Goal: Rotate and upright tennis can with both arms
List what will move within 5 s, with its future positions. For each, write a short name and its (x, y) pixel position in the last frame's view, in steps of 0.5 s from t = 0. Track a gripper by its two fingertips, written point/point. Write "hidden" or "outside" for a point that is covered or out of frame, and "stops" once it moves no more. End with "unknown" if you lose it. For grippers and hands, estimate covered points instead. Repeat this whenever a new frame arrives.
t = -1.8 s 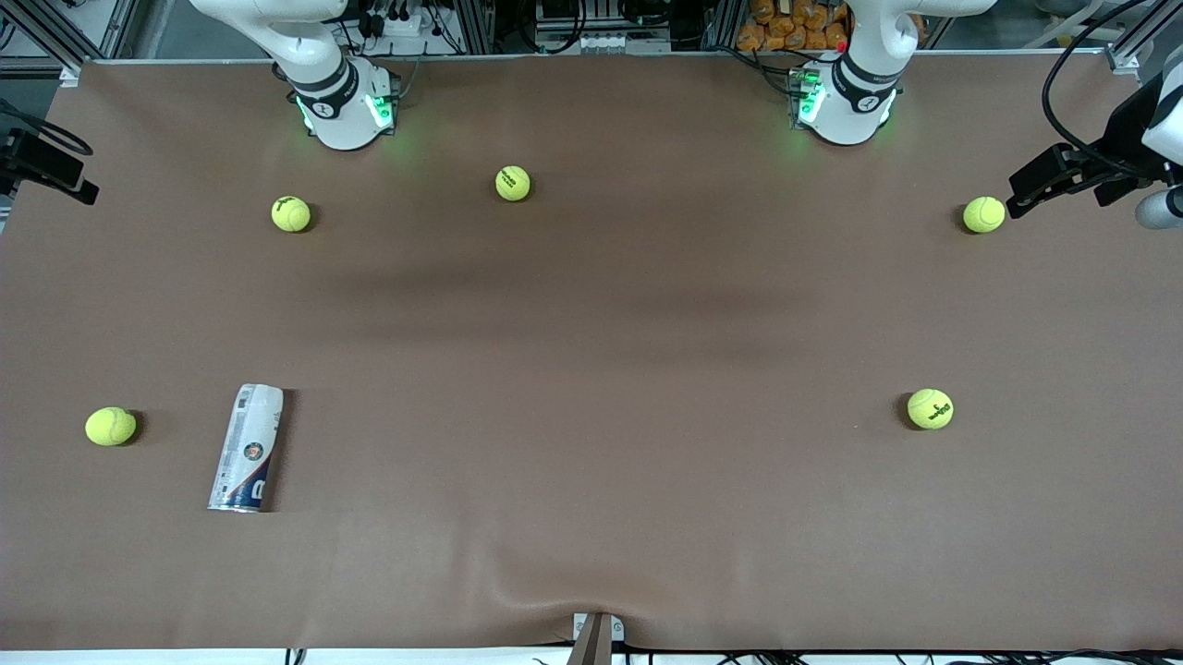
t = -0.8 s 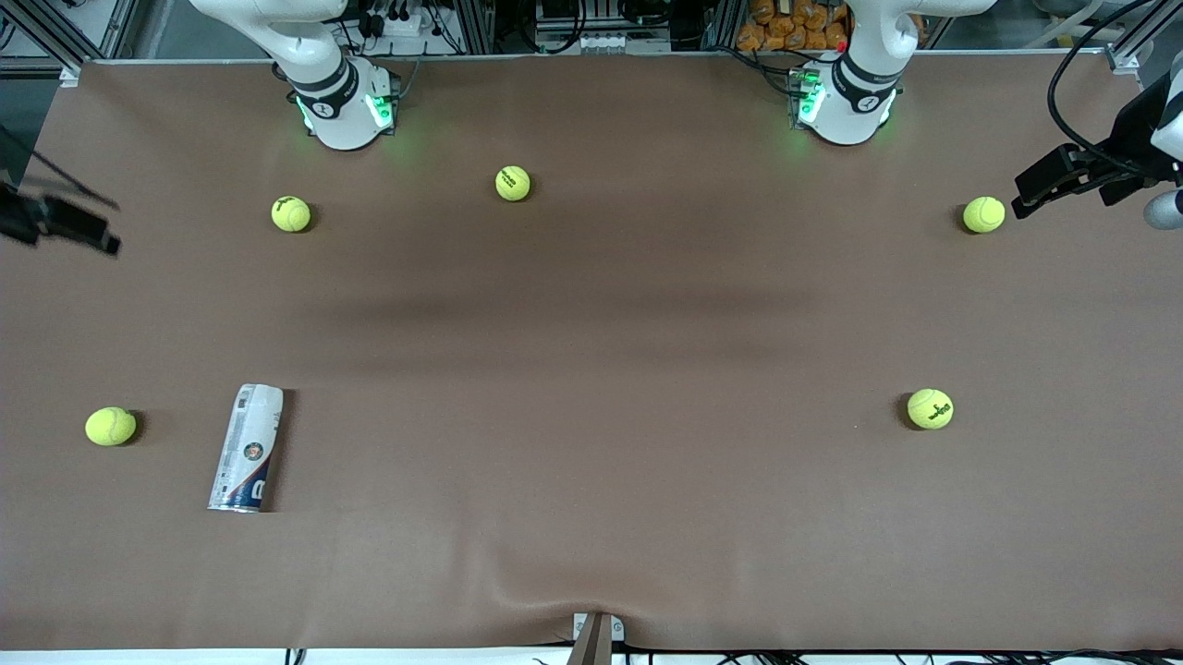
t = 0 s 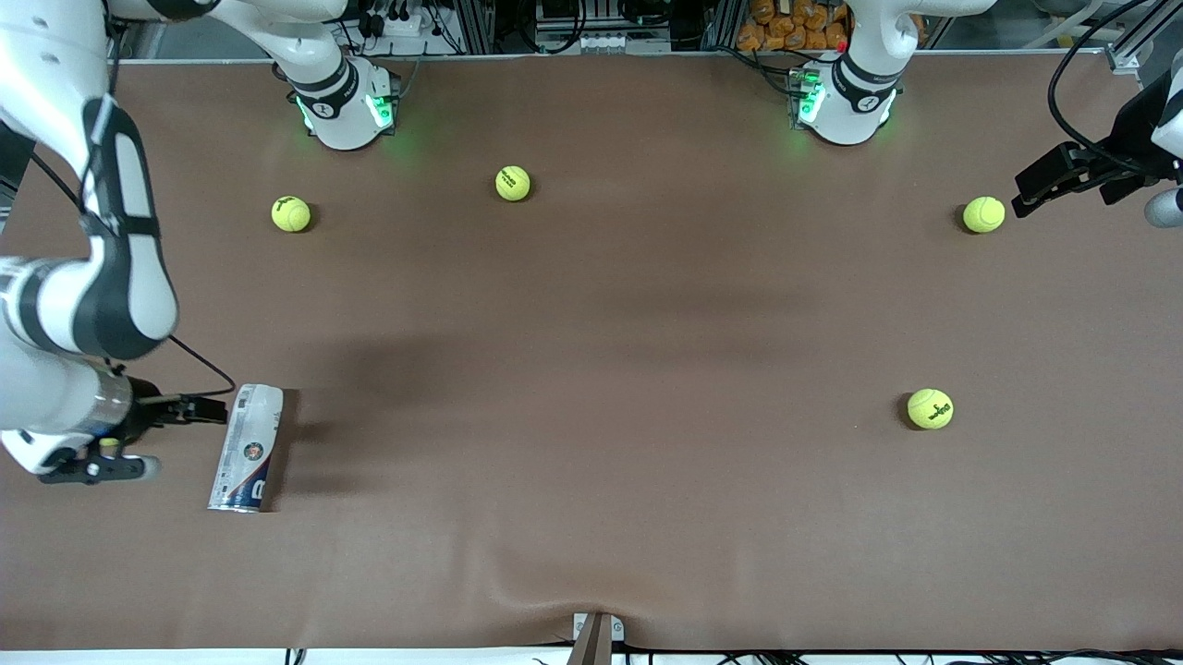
tennis ball can: (246, 447) (246, 447) (246, 447) (242, 448) (239, 449) (254, 446) (329, 428) (405, 410) (498, 377) (554, 353) (553, 344)
robot's right gripper: (162, 421)/(220, 418) (197, 443)/(250, 436) (204, 443)/(256, 436) (212, 437)/(261, 431) (219, 446)/(268, 440) (226, 448)/(263, 443) (241, 456)/(281, 440) (391, 422)/(421, 391) (501, 379)/(514, 340) (544, 377)/(543, 337) (556, 368)/(546, 334)

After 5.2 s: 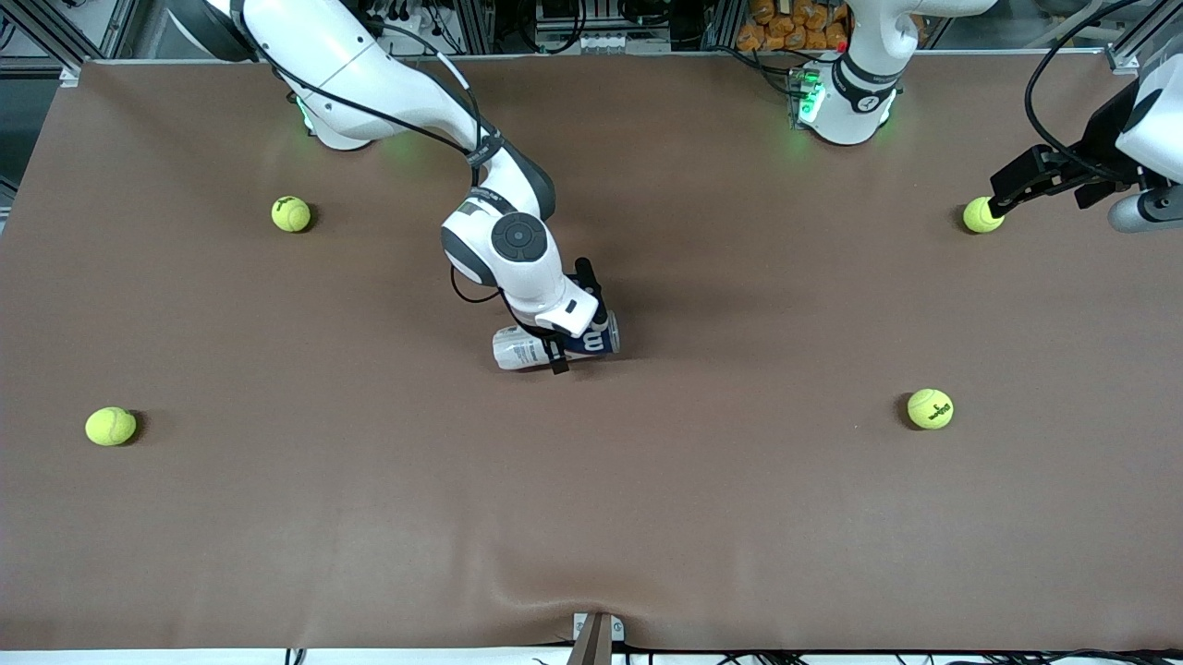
robot's left gripper: (995, 212)/(1075, 202) (974, 219)/(1053, 211) (942, 235)/(1019, 230) (927, 244)/(1003, 241) (902, 260)/(977, 259) (823, 299)/(890, 301) (733, 336)/(792, 335) (679, 353)/(727, 354) (658, 356)/(690, 355) (647, 358)/(665, 356) (639, 359)/(652, 359)
robot's right gripper: (559, 365)/(549, 331) (551, 367)/(546, 329) (559, 364)/(553, 322) (560, 330)/(559, 281) (444, 331)/(479, 282) (222, 335)/(288, 300) (104, 252)/(183, 238) (47, 204)/(129, 201) (23, 195)/(104, 201) (13, 191)/(93, 200) (14, 191)/(93, 200)

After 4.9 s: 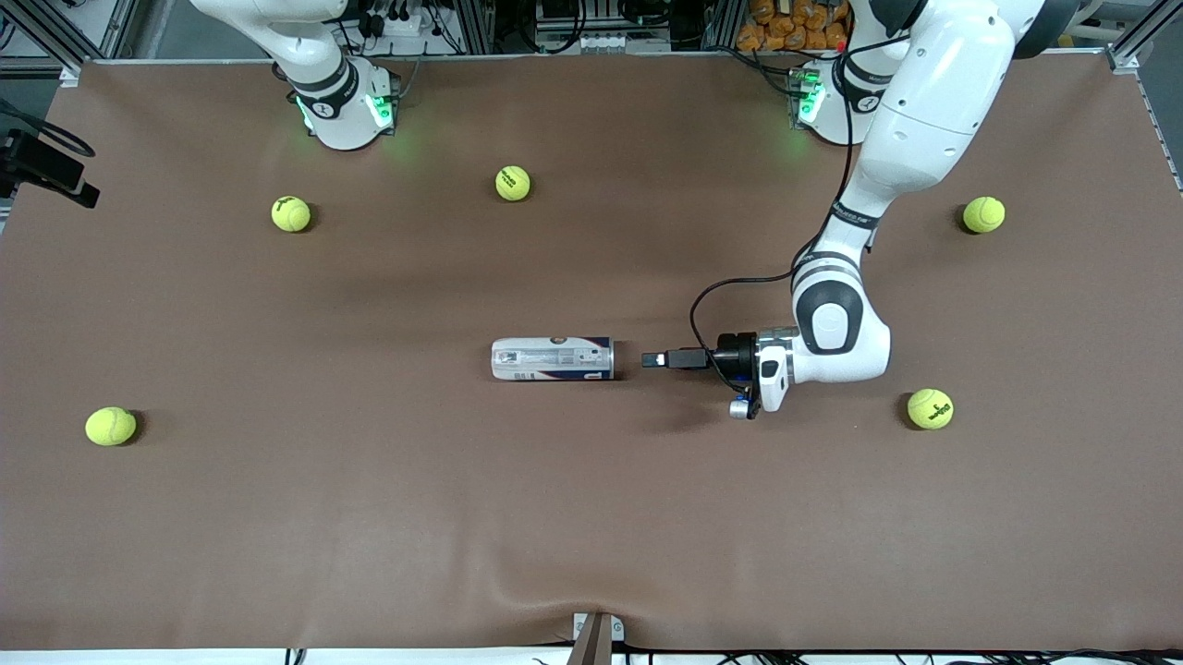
tennis ball can: (553, 358) (553, 358) (553, 358) (553, 358) (550, 364) (552, 375) (569, 382) (580, 383) (602, 390) (617, 379) (615, 341)
robot's left gripper: (641, 361)/(655, 360) (627, 357)/(637, 358) (608, 352)/(616, 352) (595, 356)/(601, 356) (590, 362)/(590, 362) (596, 378)/(597, 378) (615, 386)/(616, 386) (619, 387)/(620, 386) (643, 395)/(644, 395) (650, 384)/(651, 383) (628, 342)/(630, 342)

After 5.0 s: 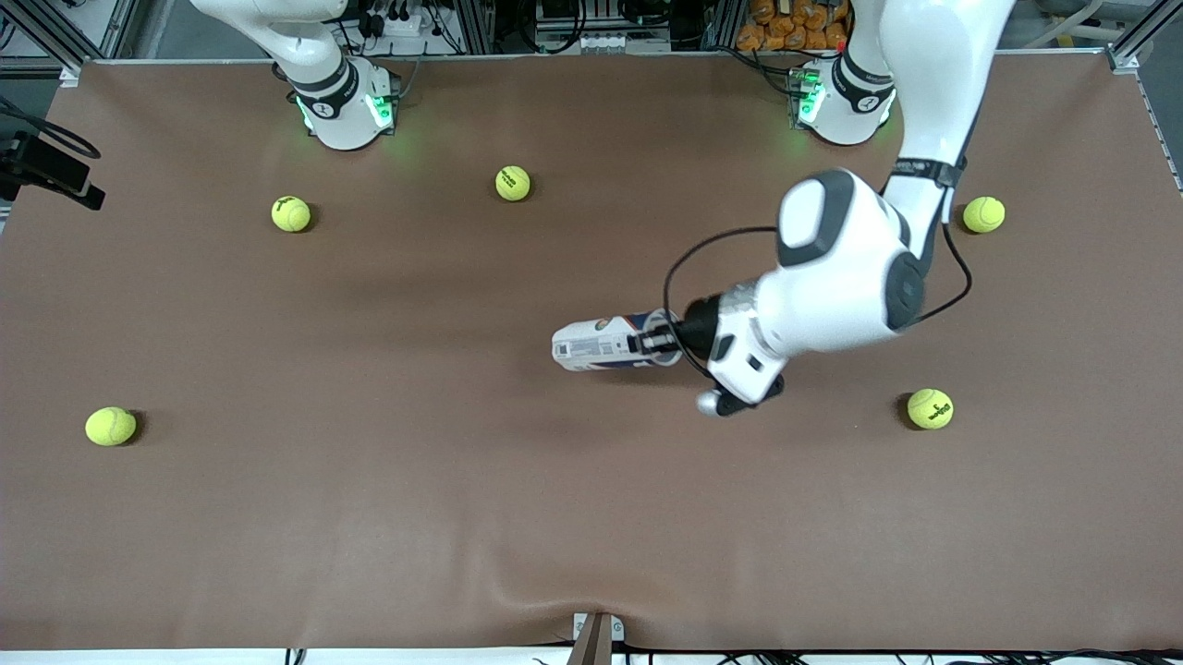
tennis ball can: (616, 342) (607, 326) (599, 311) stops
robot's left gripper: (629, 345)/(632, 344) (597, 309)/(600, 309) (573, 285)/(576, 284) (572, 290)/(575, 289) (546, 291)/(588, 284) (602, 291)/(665, 273) (776, 288)/(843, 258) (921, 267)/(999, 245) (1019, 245)/(1099, 232) (1019, 220)/(1090, 208) (1006, 201)/(1082, 190)

